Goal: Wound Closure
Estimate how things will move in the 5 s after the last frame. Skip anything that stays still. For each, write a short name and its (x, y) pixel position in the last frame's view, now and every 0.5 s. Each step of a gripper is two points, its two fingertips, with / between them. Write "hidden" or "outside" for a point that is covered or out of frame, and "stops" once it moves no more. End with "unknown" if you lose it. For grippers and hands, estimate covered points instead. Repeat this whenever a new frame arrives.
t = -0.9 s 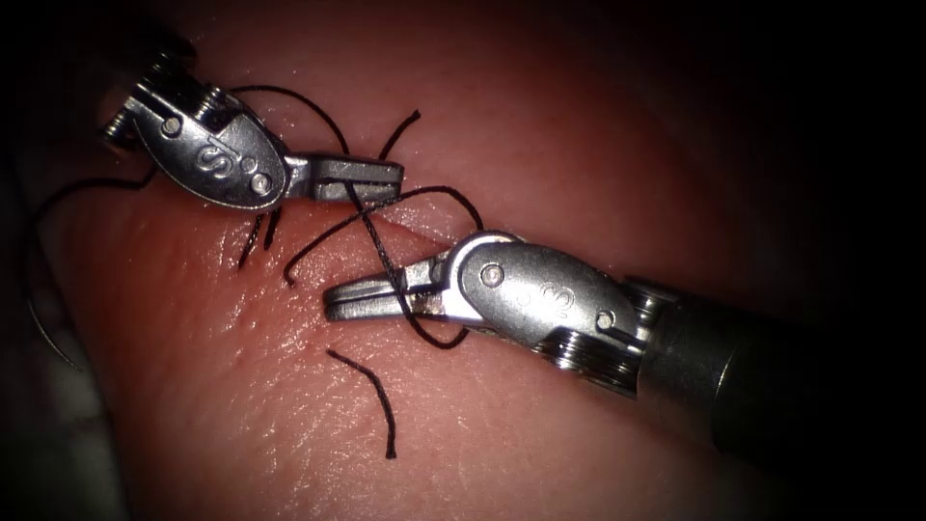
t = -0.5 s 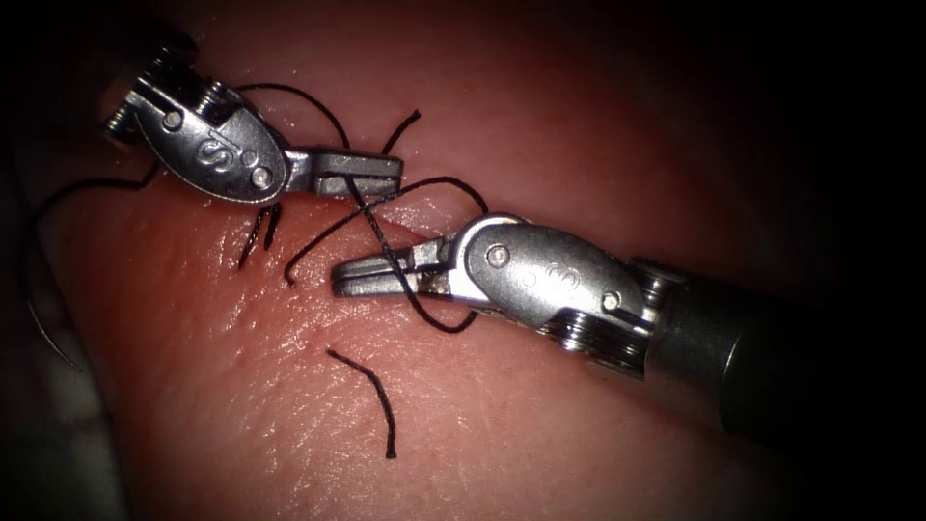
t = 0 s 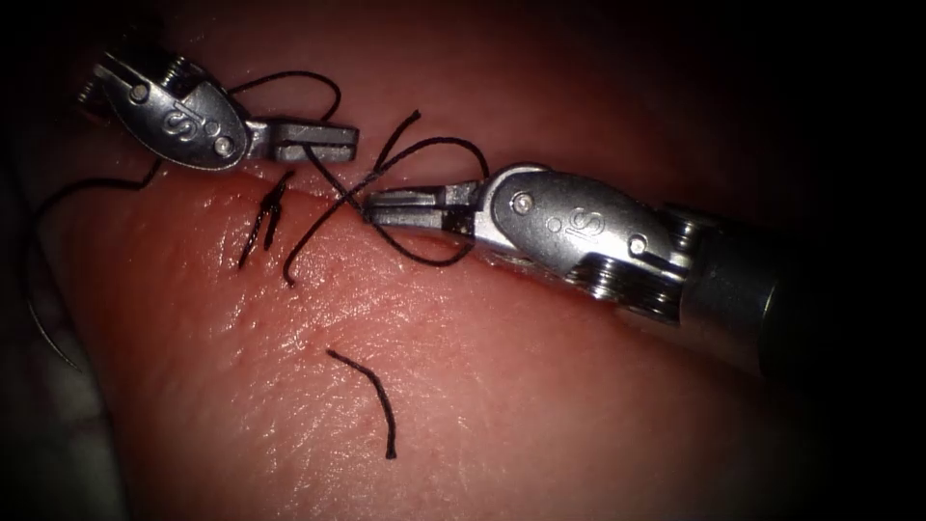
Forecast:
black suture thread: (318, 174) (300, 168) (268, 155) (255, 155) (256, 166) (264, 168) (274, 162) (270, 165) (265, 179) (263, 192) (268, 197)
left gripper: (357, 136)/(354, 153) (336, 112)/(333, 131) (308, 49)/(305, 70) (302, 32)/(299, 54) (309, 59)/(306, 80) (323, 95)/(320, 115) (335, 128)/(332, 148) (317, 150)/(316, 170) (289, 166)/(288, 187) (288, 177)/(287, 197) (299, 182)/(298, 203)
right gripper: (365, 216)/(365, 198) (347, 158)/(350, 142) (284, 131)/(289, 115) (212, 145)/(217, 128) (178, 163)/(182, 145) (183, 148)/(188, 132) (216, 93)/(238, 70) (251, 89)/(328, 29) (276, 135)/(365, 78) (302, 165)/(395, 135) (331, 169)/(418, 145)

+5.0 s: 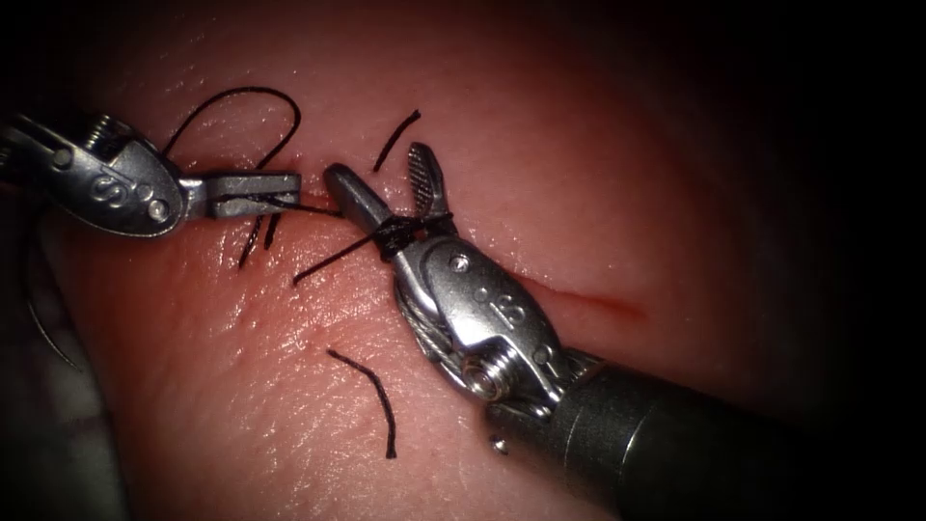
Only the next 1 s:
black suture thread: (268, 197) (278, 187) (281, 184)
left gripper: (299, 182)/(298, 203) (327, 169)/(326, 190) (320, 166)/(318, 188)
right gripper: (331, 169)/(418, 145) (349, 127)/(425, 109) (367, 118)/(403, 109)

